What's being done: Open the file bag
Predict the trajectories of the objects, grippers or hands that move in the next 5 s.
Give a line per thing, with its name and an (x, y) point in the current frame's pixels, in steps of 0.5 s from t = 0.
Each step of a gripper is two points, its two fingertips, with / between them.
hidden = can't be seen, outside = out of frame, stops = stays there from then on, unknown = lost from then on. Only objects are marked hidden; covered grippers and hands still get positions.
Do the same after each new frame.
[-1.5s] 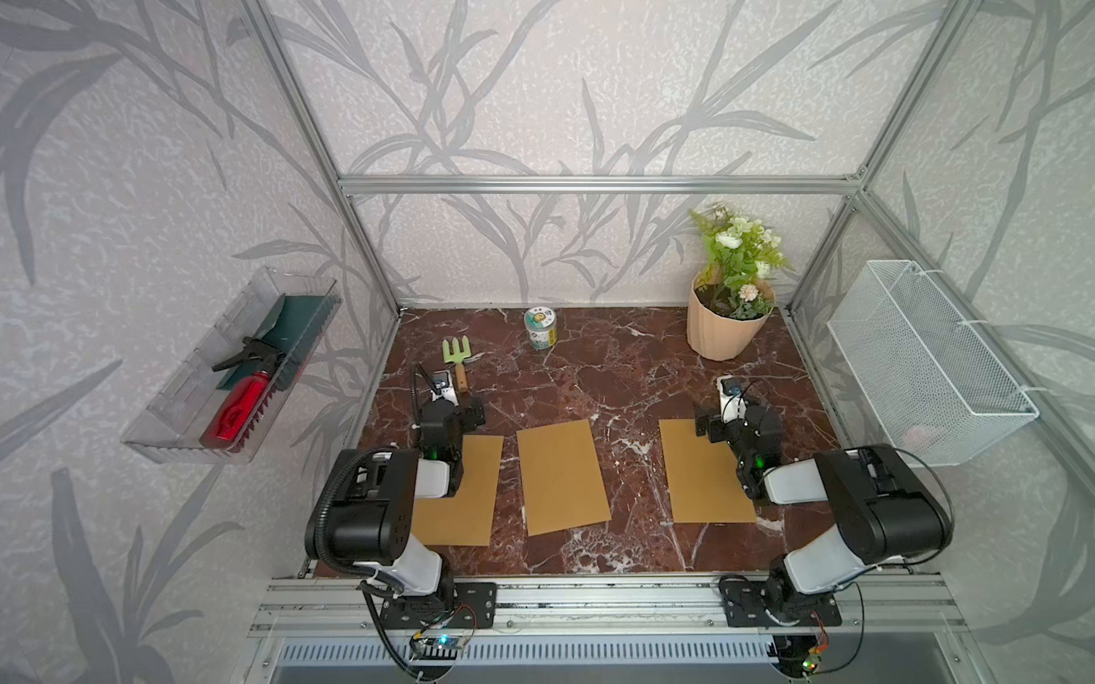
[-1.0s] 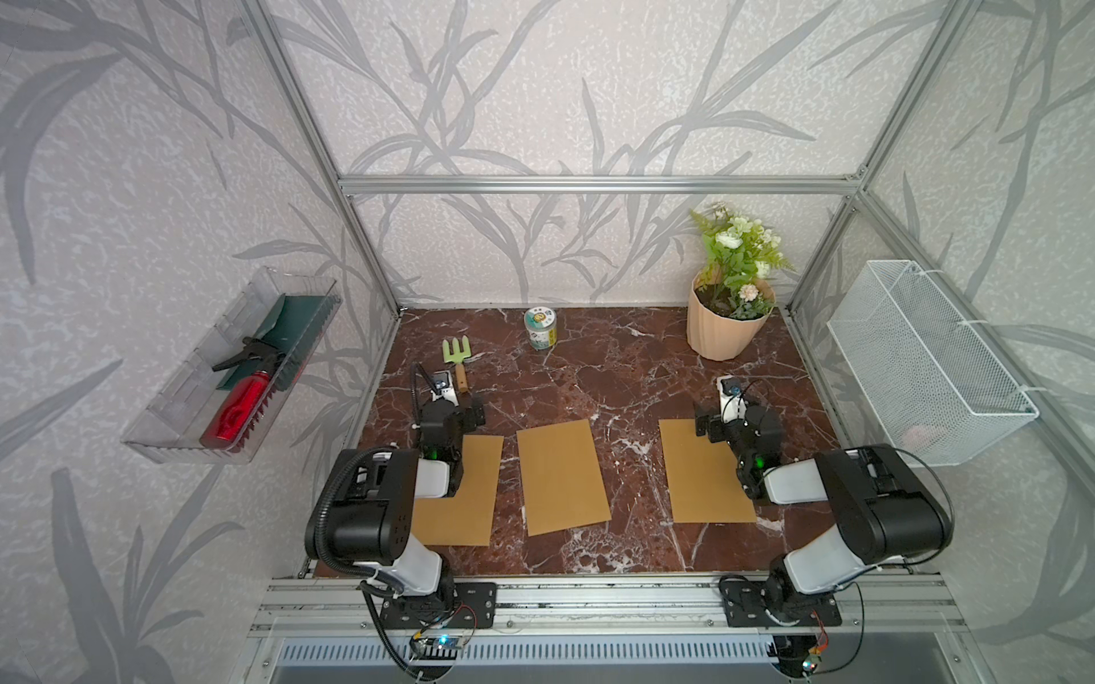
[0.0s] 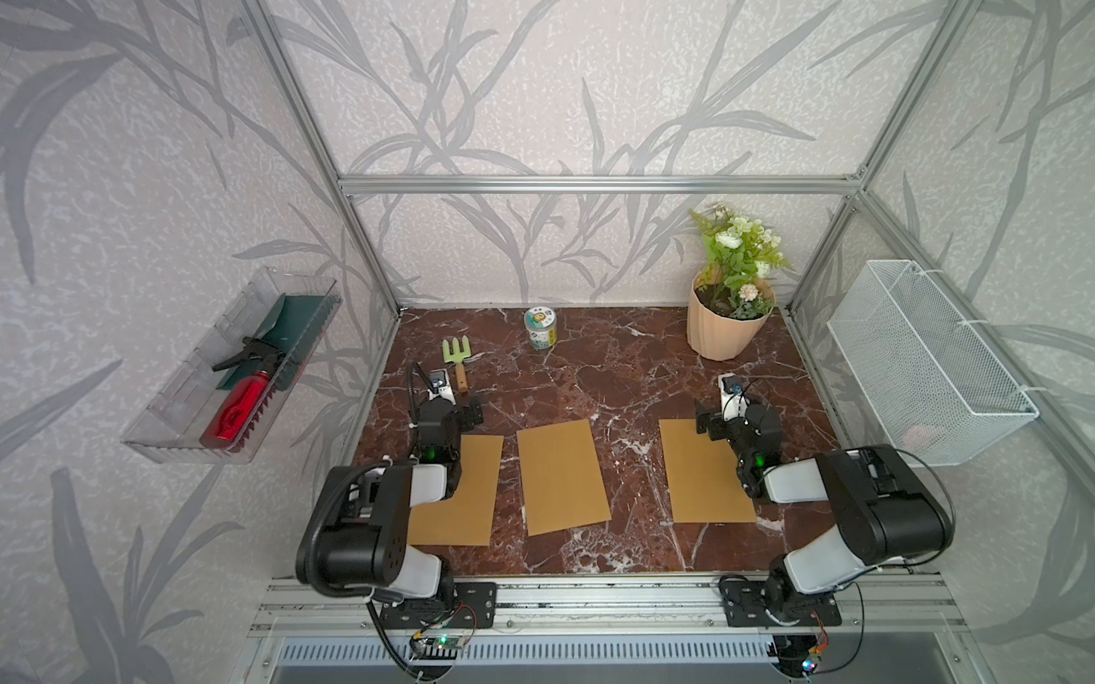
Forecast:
robot's left gripper: (427, 398)/(469, 392) (413, 388)/(448, 363) (489, 388)/(529, 377) (558, 406)/(600, 406) (603, 441)/(636, 440) (631, 441)/(658, 439) (635, 446)/(660, 443) (640, 449)/(664, 446) (646, 450)/(668, 447) (655, 449)/(675, 445) (658, 444)/(676, 439)
robot's right gripper: (697, 400)/(737, 393) (717, 372)/(762, 372) (725, 402)/(765, 419) (719, 428)/(761, 444) (709, 453)/(751, 467) (709, 457)/(750, 472) (707, 460)/(747, 474) (701, 456)/(739, 471) stops

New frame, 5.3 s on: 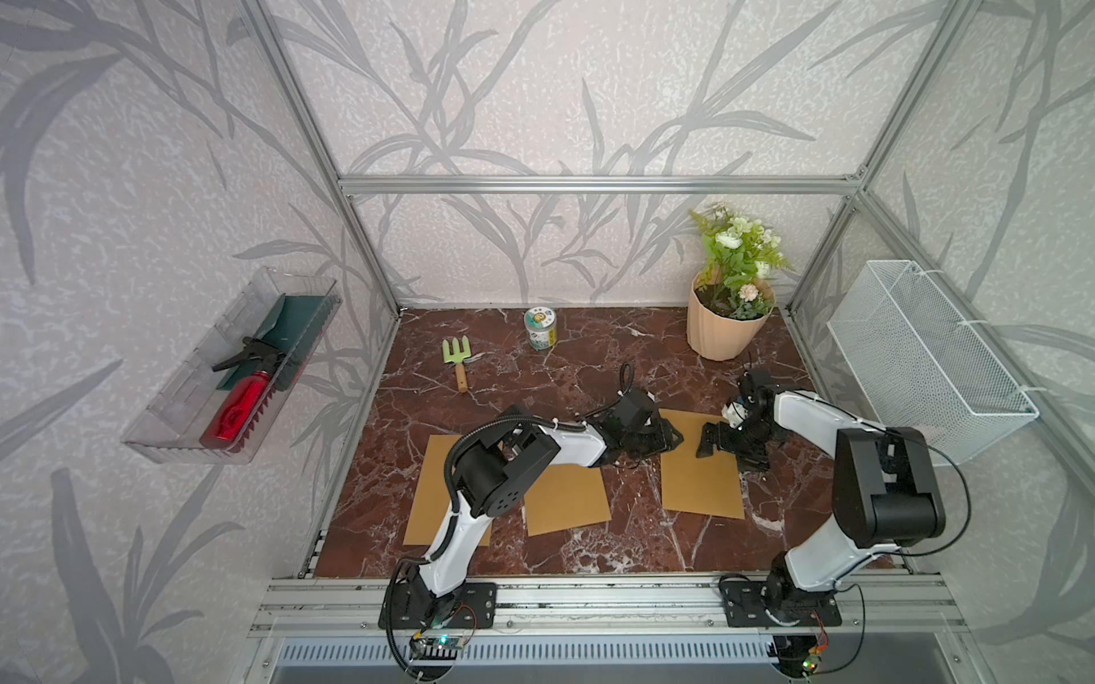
brown paper file bag: (698, 462) (698, 460) (682, 441) (666, 422) (653, 404) (649, 394) (644, 389) (639, 384) (636, 382) (634, 387) (641, 394)
robot's left gripper: (667, 445)/(682, 440) (675, 443)/(675, 443) (665, 425)/(665, 425) (638, 411)/(638, 411) (632, 392)/(632, 392) (629, 380)/(629, 380) (619, 376)/(619, 376) (609, 372)/(610, 372) (606, 371)/(606, 370) (597, 381)/(602, 380) (574, 378)/(588, 376)
robot's right gripper: (697, 458)/(735, 471) (697, 458)/(736, 470) (691, 444)/(727, 455) (681, 437)/(716, 443) (666, 423)/(693, 428) (665, 416)/(689, 421) (660, 409)/(677, 411) (664, 410)/(670, 411) (665, 410)/(667, 411) (664, 416)/(665, 416) (664, 423)/(665, 423)

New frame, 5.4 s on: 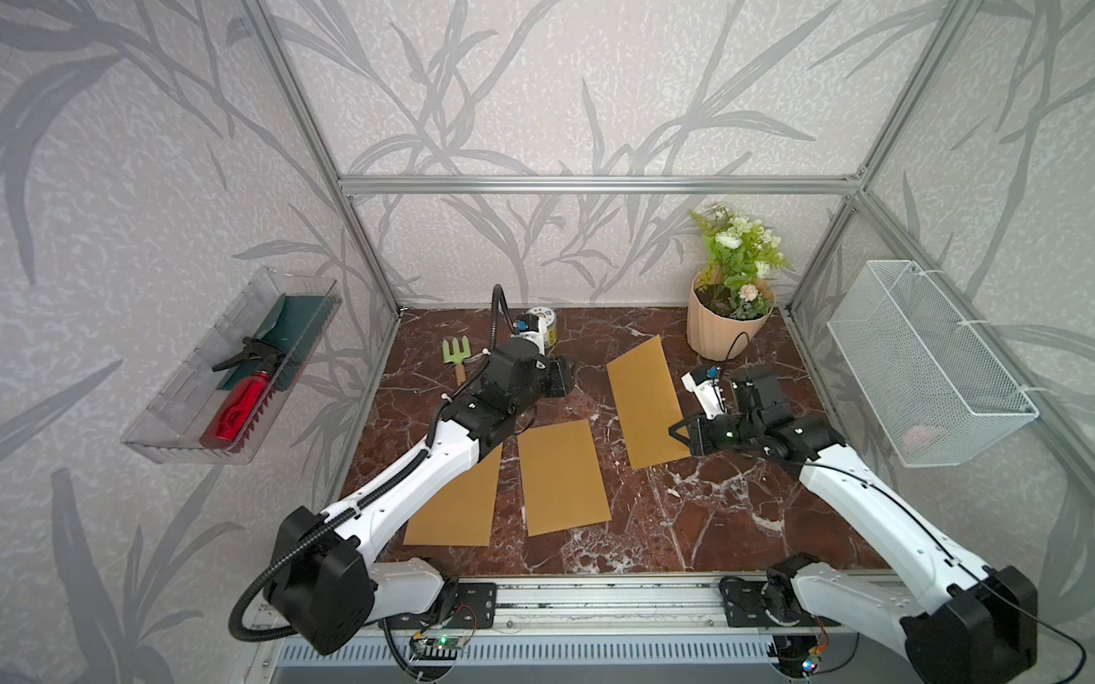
brown paper file bag: (647, 404) (640, 407) (639, 406) (634, 403) (634, 401) (635, 399) (635, 397) (625, 390) (616, 382) (612, 380) (622, 386)
robot's left gripper: (554, 361)/(576, 360) (565, 343)/(590, 343) (592, 342)/(620, 344) (608, 342)/(637, 345) (614, 350)/(642, 355) (621, 350)/(640, 353) (629, 351)/(633, 352) (632, 344)/(632, 344) (620, 325)/(621, 326) (600, 330)/(601, 330) (606, 343)/(607, 343)
robot's right gripper: (670, 432)/(671, 432) (661, 437)/(662, 436) (659, 436)/(661, 436) (655, 435)/(656, 435) (651, 429)/(652, 428) (648, 428)/(650, 428) (648, 430)/(650, 429) (633, 429)/(650, 422) (635, 433)/(656, 423) (653, 423)/(676, 417) (666, 398)/(685, 397)

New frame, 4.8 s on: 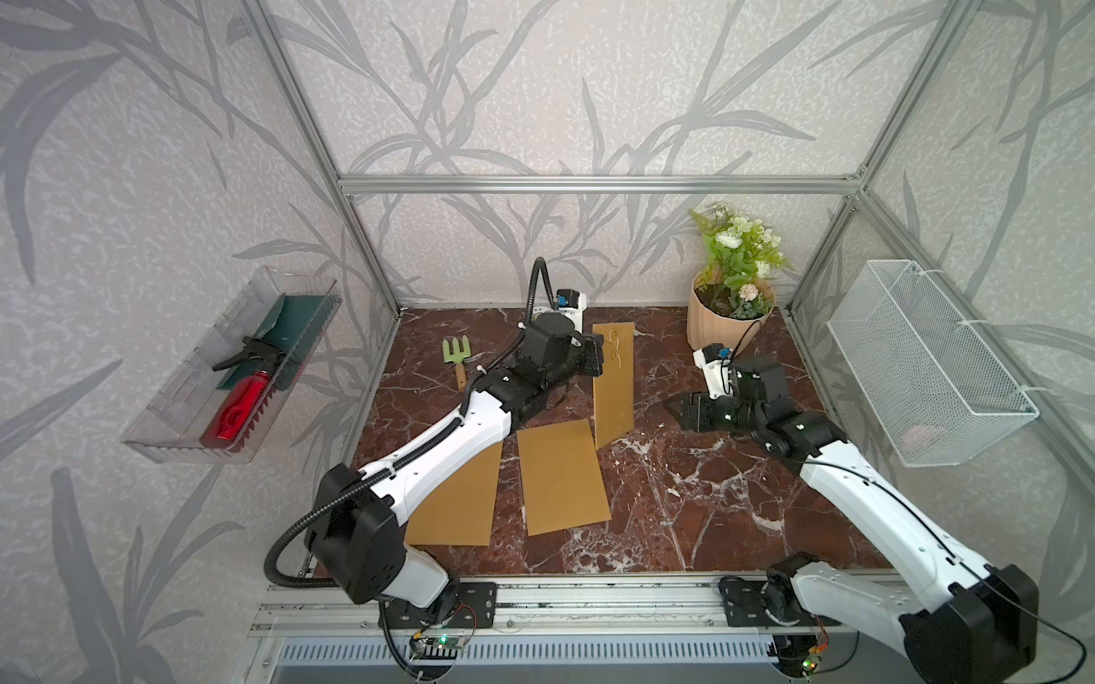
brown paper file bag: (614, 383) (633, 392) (638, 393) (644, 394) (649, 396) (654, 396) (653, 391) (645, 388) (626, 384) stops
robot's left gripper: (601, 338)/(601, 338) (614, 348)/(614, 348) (620, 353)/(620, 353) (620, 349)/(621, 349) (623, 352)/(624, 352) (623, 350)/(623, 350) (625, 353)/(629, 355) (631, 356)/(631, 356) (611, 352)/(611, 352) (615, 360)/(616, 360) (614, 360)/(615, 360)
robot's right gripper: (664, 405)/(685, 403) (669, 390)/(685, 390) (668, 385)/(679, 385) (673, 379)/(683, 379) (675, 371)/(682, 370) (676, 364)/(677, 363) (677, 358)/(677, 358) (676, 358)/(678, 357) (681, 372)/(691, 367) (649, 377)/(659, 371) (640, 377)/(650, 371)

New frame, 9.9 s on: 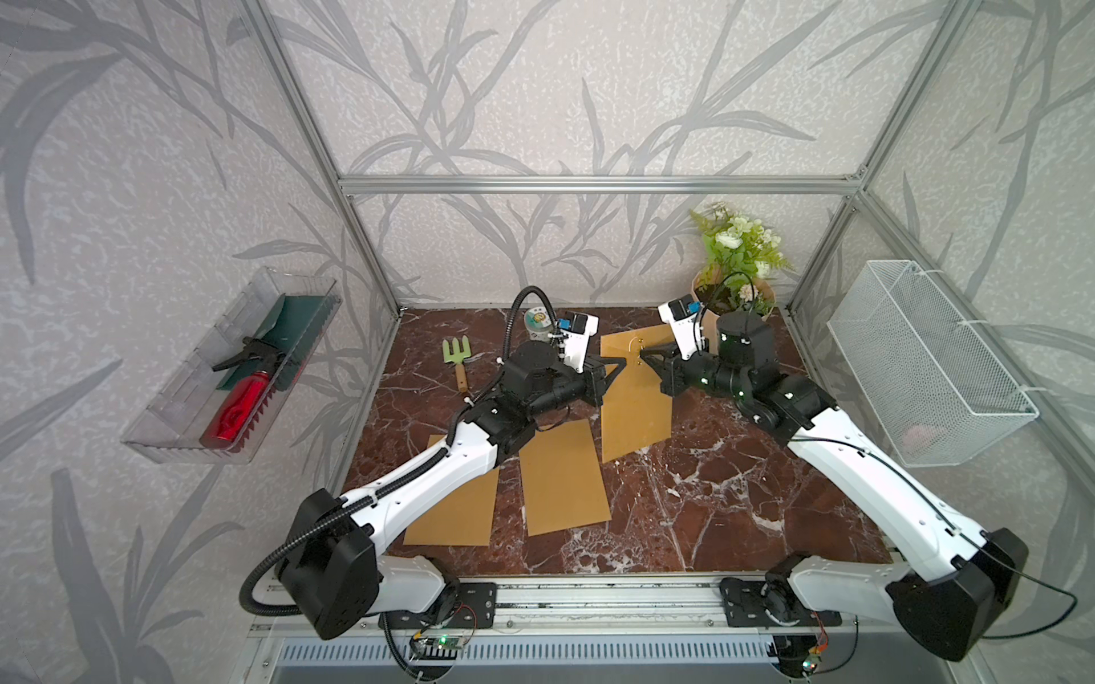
brown paper file bag: (637, 392) (638, 381) (640, 371) (639, 367) (635, 365) (634, 363) (631, 365) (629, 369) (628, 373) (629, 377) (633, 381)
robot's left gripper: (625, 362)/(625, 362) (626, 359)/(626, 359) (625, 345)/(626, 345) (623, 337)/(623, 337) (619, 336)/(620, 336) (617, 334)/(618, 334) (615, 336)/(615, 336) (613, 343)/(614, 343) (613, 347)/(613, 347) (615, 350)/(615, 350) (621, 355)/(621, 355)
robot's right gripper: (641, 354)/(642, 353) (634, 357)/(635, 357) (629, 366)/(630, 365) (631, 373)/(632, 373) (636, 374)/(637, 374) (645, 376)/(646, 375) (654, 368)/(655, 367) (658, 350)/(659, 349) (657, 343)/(658, 343) (655, 335)/(656, 335) (651, 329)/(652, 329)

